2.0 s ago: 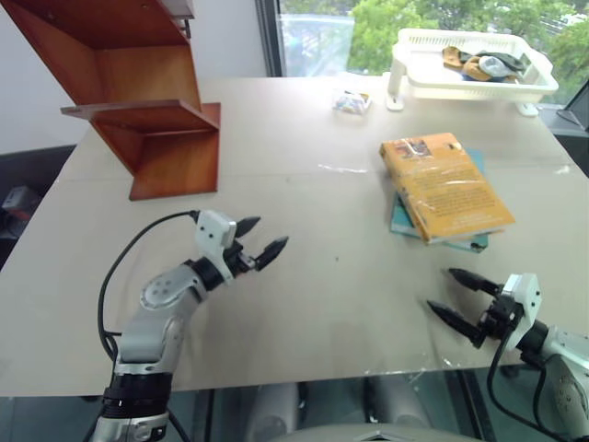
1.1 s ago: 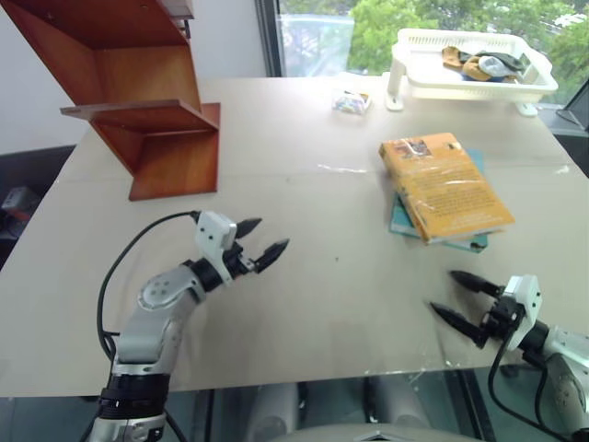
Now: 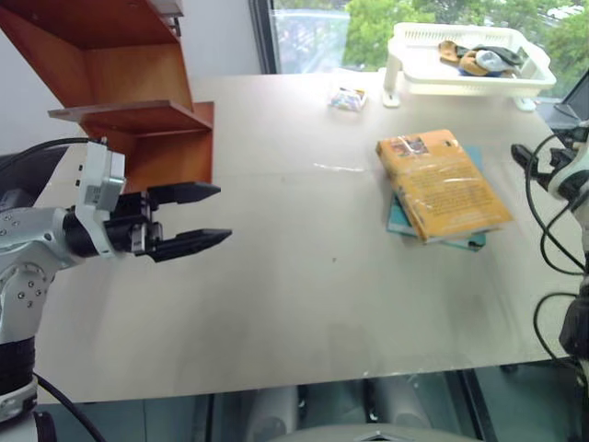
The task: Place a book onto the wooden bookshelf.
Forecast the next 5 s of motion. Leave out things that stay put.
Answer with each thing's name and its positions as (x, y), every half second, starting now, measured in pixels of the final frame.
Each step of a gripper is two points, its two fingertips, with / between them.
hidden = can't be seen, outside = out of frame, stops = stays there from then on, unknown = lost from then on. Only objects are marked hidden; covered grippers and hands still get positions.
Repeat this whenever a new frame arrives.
orange book: (445, 187) (438, 184) (410, 191) (397, 198) (385, 204) (373, 210) (335, 221) (331, 227) (338, 227) (341, 227) (344, 226)
teal book: (438, 197) (433, 192) (427, 190) (416, 193) (405, 196) (393, 199) (361, 206) (359, 209) (367, 210) stops
left gripper: (221, 189)/(232, 232) (212, 192)/(225, 232) (205, 203)/(220, 241) (207, 203)/(221, 241) (208, 203)/(223, 241) (212, 203)/(226, 242) (213, 206)/(226, 246) (212, 211)/(225, 249) (246, 256)/(266, 274) (283, 244)/(300, 250) (317, 220)/(312, 242)
right gripper: (513, 146)/(512, 157) (473, 158)/(476, 171) (440, 167)/(445, 181) (425, 168)/(432, 184) (410, 169)/(419, 187) (408, 180)/(414, 197) (382, 192)/(391, 208) (414, 203)/(420, 213) (527, 222)/(524, 261) (579, 241)/(579, 292) (582, 249)/(582, 301)

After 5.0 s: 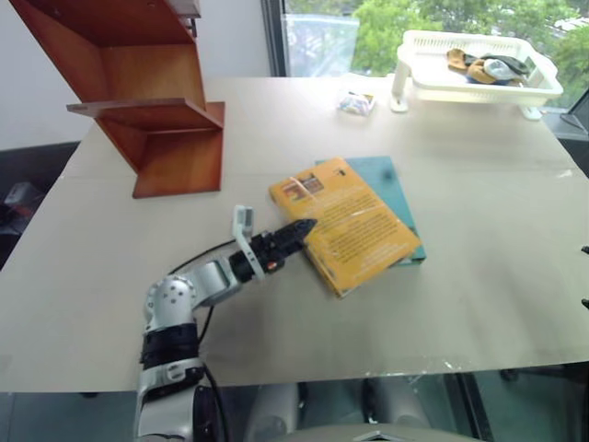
orange book: (344, 226) (345, 226) (331, 128) (313, 53) (245, 20) (211, 16) (180, 18) (144, 28) (119, 67) (135, 82) (138, 82)
left gripper: (317, 220)/(312, 242) (315, 225)/(314, 236) (311, 142)/(309, 151) (283, 62)/(279, 52) (224, 15)/(219, 8) (191, 15)/(187, 7) (160, 21)/(156, 11) (123, 33)/(120, 19) (103, 75)/(102, 56) (89, 109)/(95, 63) (134, 131)/(126, 78)

